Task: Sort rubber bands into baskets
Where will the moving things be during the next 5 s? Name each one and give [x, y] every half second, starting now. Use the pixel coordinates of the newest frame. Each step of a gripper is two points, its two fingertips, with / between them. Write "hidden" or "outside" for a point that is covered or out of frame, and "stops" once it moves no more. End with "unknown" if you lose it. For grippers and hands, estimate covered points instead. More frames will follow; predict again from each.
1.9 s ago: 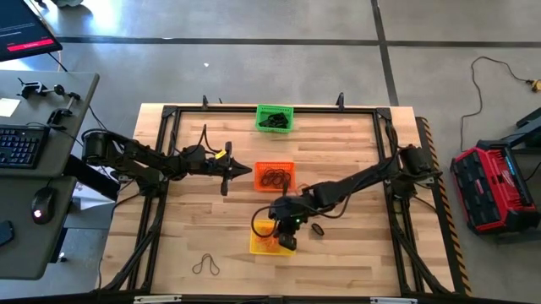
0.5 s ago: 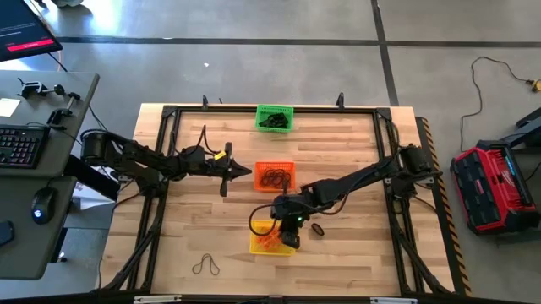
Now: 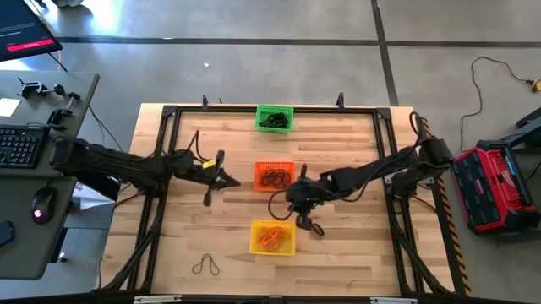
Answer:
thin brown rubber band: [205, 265] [205, 265] [205, 265] [205, 265] [205, 265] [207, 265] [214, 255] [229, 227] [245, 187] [261, 177] [275, 175]
robot's left gripper: [241, 184]/[241, 184] [226, 209]/[226, 209] [205, 239]/[205, 239] [200, 249]/[200, 251] [204, 255]/[205, 260] [207, 256]/[208, 259] [207, 249]/[207, 249] [226, 219]/[226, 219] [246, 188]/[246, 188] [268, 166]/[268, 166] [273, 165]/[273, 165]
robot's right gripper: [289, 211]/[289, 210] [298, 199]/[298, 199] [303, 195]/[303, 195] [304, 199]/[304, 199] stops

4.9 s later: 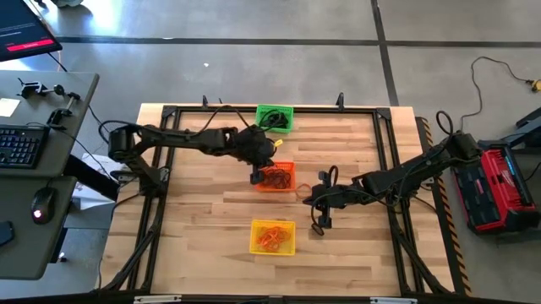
thick black rubber band: [318, 229] [318, 229] [318, 229] [318, 229] [318, 229] [318, 229] hidden hidden hidden hidden [280, 152]
robot's left gripper: [273, 164]/[273, 164] [277, 168]/[277, 168] [276, 173]/[276, 174] [277, 174]/[277, 179] [275, 178]/[275, 179] [261, 181]/[261, 181] [260, 181]/[260, 181] [261, 180]/[261, 180] [258, 179]/[258, 179] stops
robot's right gripper: [303, 203]/[303, 203] [303, 201]/[303, 201] [303, 201]/[303, 201] [303, 201]/[303, 201] [304, 203]/[304, 203] [313, 218]/[313, 215] [314, 227]/[316, 221] [317, 226]/[318, 224] [313, 222]/[313, 222] [308, 191]/[308, 191] [285, 153]/[285, 153]

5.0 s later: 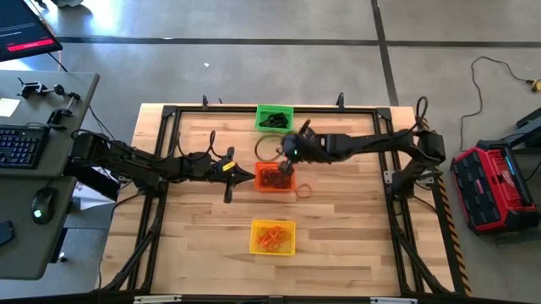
thick black rubber band: [280, 152] [274, 127] [273, 120] hidden hidden hidden hidden [276, 120] stops
robot's right gripper: [285, 153]/[285, 153] [290, 122]/[290, 122] [289, 120]/[289, 120] [283, 119]/[283, 119] [282, 123]/[282, 123] [281, 126]/[283, 121] [280, 124]/[280, 123] [273, 127]/[273, 127] [289, 158]/[289, 158] [303, 187]/[303, 185] [306, 199]/[311, 186]

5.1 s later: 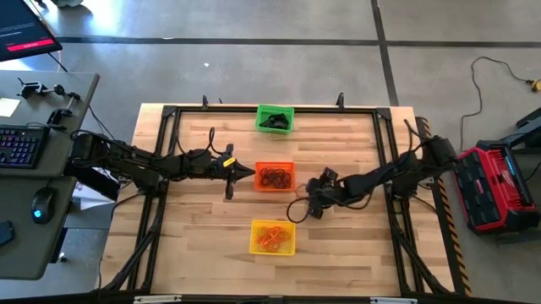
orange rubber band: [303, 191] [303, 191] [303, 193] hidden [279, 234] [271, 239] stops
robot's right gripper: [307, 198]/[313, 186] [304, 198]/[308, 190] [306, 202]/[306, 202] [299, 216]/[299, 215] [286, 236]/[286, 236] [279, 240]/[279, 240] [279, 237]/[279, 237] stops

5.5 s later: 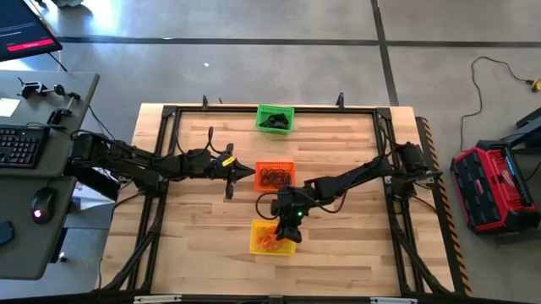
robot's left gripper: [256, 171]/[256, 171] [256, 170]/[256, 170] [256, 166]/[256, 166] [250, 157]/[250, 157] [243, 159]/[243, 159] [232, 153]/[232, 153] [229, 153]/[229, 153] [221, 152]/[221, 152] [214, 154]/[214, 154] stops
robot's right gripper: [277, 239]/[276, 234] [283, 219]/[283, 215] [284, 194]/[284, 194] [298, 175]/[298, 175] [308, 167]/[308, 167] [323, 164]/[323, 164] [328, 163]/[328, 163] [332, 160]/[332, 160] [335, 159]/[335, 159] [341, 159]/[341, 159] [342, 154]/[342, 154]

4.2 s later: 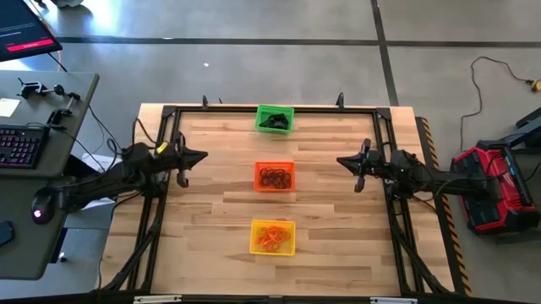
robot's right gripper: [337, 159]/[337, 159] [342, 158]/[342, 158] [343, 151]/[343, 151] stops

